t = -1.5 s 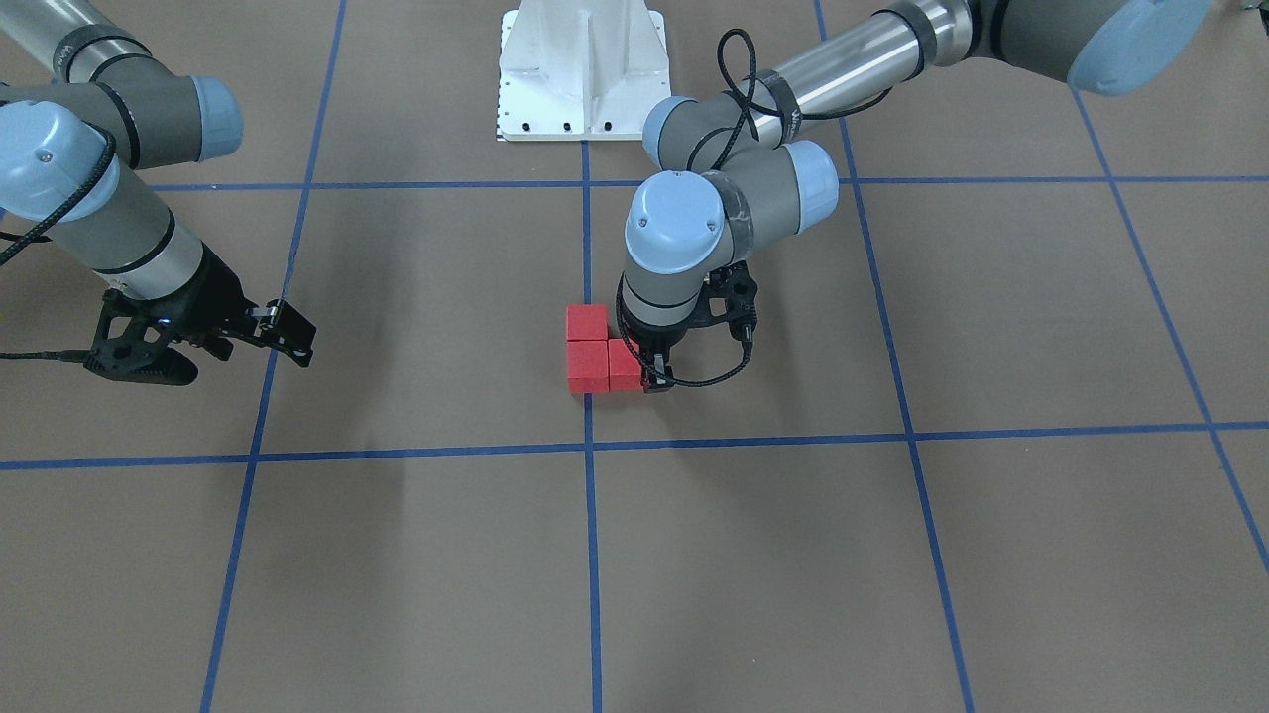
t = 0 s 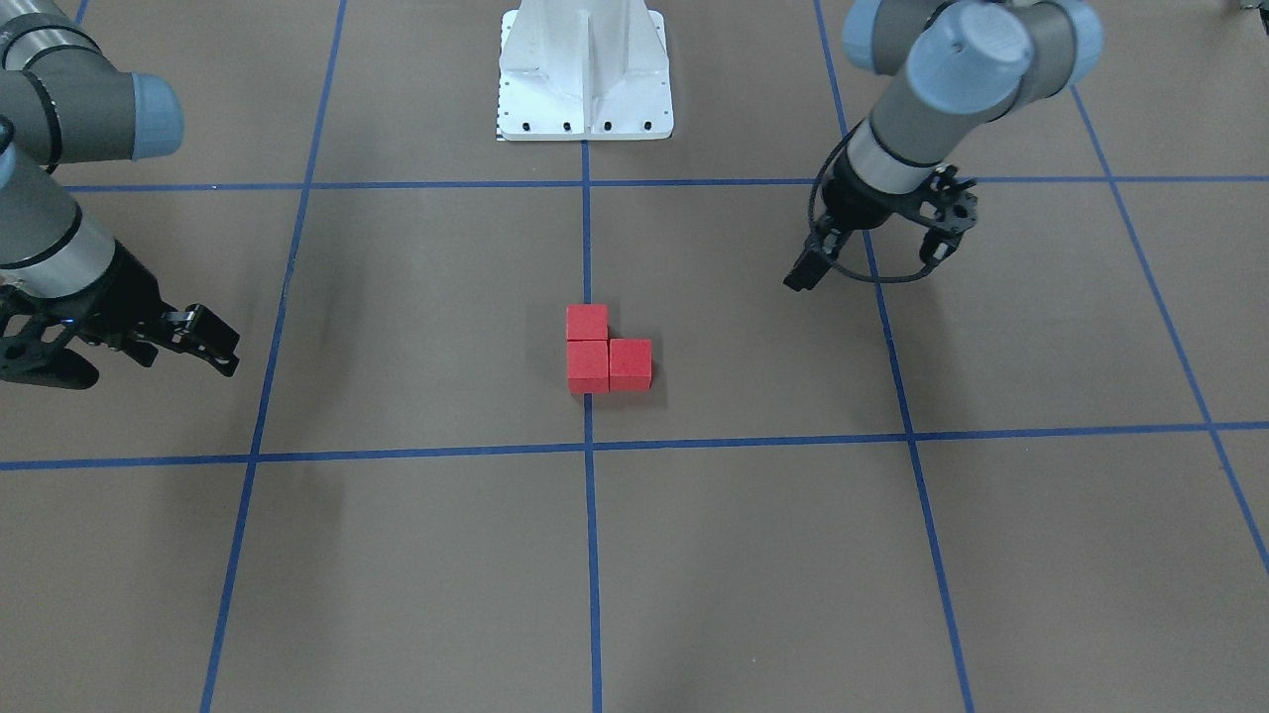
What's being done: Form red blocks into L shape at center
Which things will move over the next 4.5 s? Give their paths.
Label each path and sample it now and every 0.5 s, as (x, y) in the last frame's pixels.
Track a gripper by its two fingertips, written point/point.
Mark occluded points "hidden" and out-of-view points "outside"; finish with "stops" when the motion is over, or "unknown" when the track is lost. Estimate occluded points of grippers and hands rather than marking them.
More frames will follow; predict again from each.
robot's left gripper: (811, 240)/(784, 292) (1078, 223)/(1018, 243) outside/(1221, 245) outside outside outside outside outside stops
robot's right gripper: (235, 367)/(160, 359) (33, 354)/outside outside outside outside outside outside outside outside outside

